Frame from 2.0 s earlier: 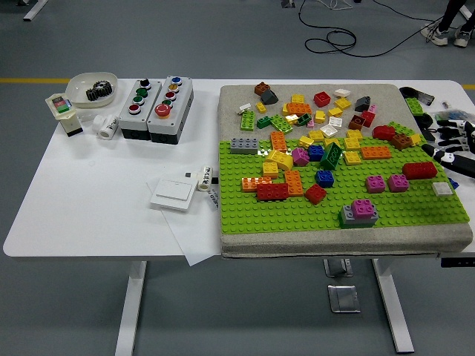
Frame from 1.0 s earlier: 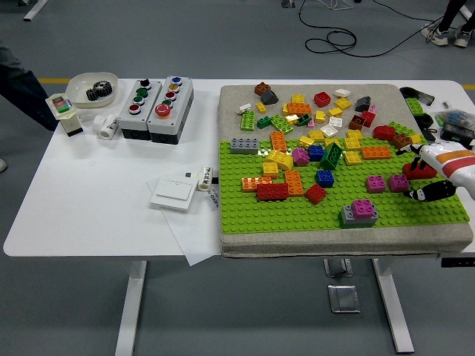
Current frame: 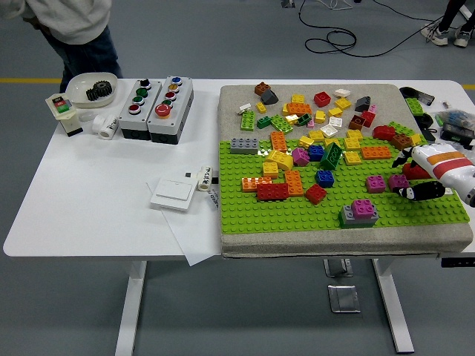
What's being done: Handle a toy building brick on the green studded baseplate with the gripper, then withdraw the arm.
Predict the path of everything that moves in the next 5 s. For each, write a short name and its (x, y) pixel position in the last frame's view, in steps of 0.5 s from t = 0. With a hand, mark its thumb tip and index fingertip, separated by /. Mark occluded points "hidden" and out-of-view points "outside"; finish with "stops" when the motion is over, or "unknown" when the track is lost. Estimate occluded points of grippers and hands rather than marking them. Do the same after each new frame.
magenta toy brick: (399, 182) (399, 182) (399, 182) (399, 184) (400, 185) (400, 183) (394, 173) (368, 177) (360, 187) (366, 195) (368, 197)
right robot hand: (393, 190)/(393, 166) (394, 191)/(393, 171) (394, 190)/(393, 172) (399, 194)/(396, 174) (398, 194)/(397, 175) (399, 191)/(397, 173) (392, 181)/(392, 163) (367, 187)/(365, 167) (359, 197)/(356, 177) (365, 205)/(363, 184) (366, 207)/(367, 186)

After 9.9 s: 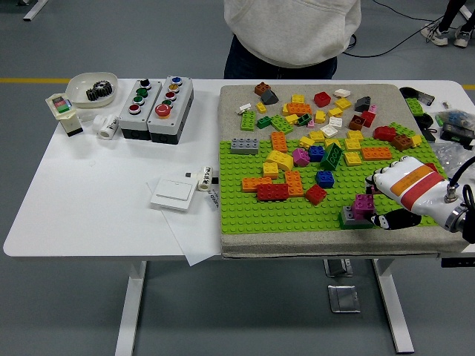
right robot hand: (364, 215)/(368, 194) (367, 213)/(371, 192) (367, 212)/(370, 191) (367, 214)/(369, 192) (369, 216)/(370, 194) (370, 216)/(370, 194) (370, 217)/(370, 194) (368, 220)/(364, 176) (365, 215)/(360, 167) (357, 212)/(356, 181) (353, 224)/(351, 202)
human hand on the left: outside outside (382, 54)/(373, 52) (368, 63)/(362, 68) (346, 66)/(341, 76) (338, 80)/(339, 90) (330, 98)/(332, 108) (324, 112)/(336, 126) (320, 121)/(339, 137) stops

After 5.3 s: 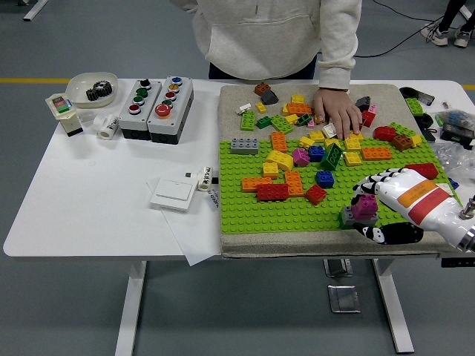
right robot hand: (354, 225)/(353, 204) (355, 233)/(355, 212) (357, 236)/(356, 216) (358, 239)/(357, 219) (358, 240)/(358, 220) (359, 231)/(359, 209) (360, 216)/(359, 192) (399, 142)/(407, 121) (462, 141)/(450, 113) (474, 143)/(461, 117) (473, 143)/(462, 118)
human hand on the left: (321, 122)/(340, 138) (321, 122)/(340, 138) (321, 122)/(340, 138) (321, 122)/(341, 138) (305, 52)/(308, 75) (235, 7)/(232, 28) (136, 12)/(142, 20) (31, 1)/(37, 9) (22, 0)/(26, 5) outside outside

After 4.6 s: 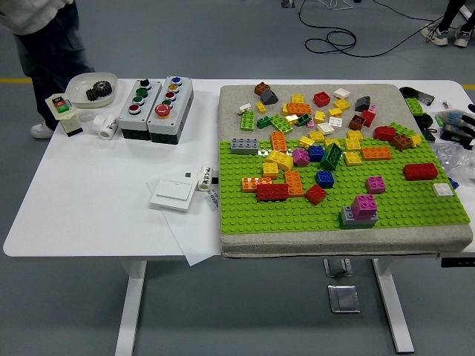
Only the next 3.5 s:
right robot hand: (474, 143)/(462, 117) (472, 143)/(462, 118) (471, 142)/(459, 116) (465, 135)/(451, 115) (463, 138)/(449, 112) (462, 142)/(447, 112) (461, 144)/(445, 116) (460, 144)/(442, 116)

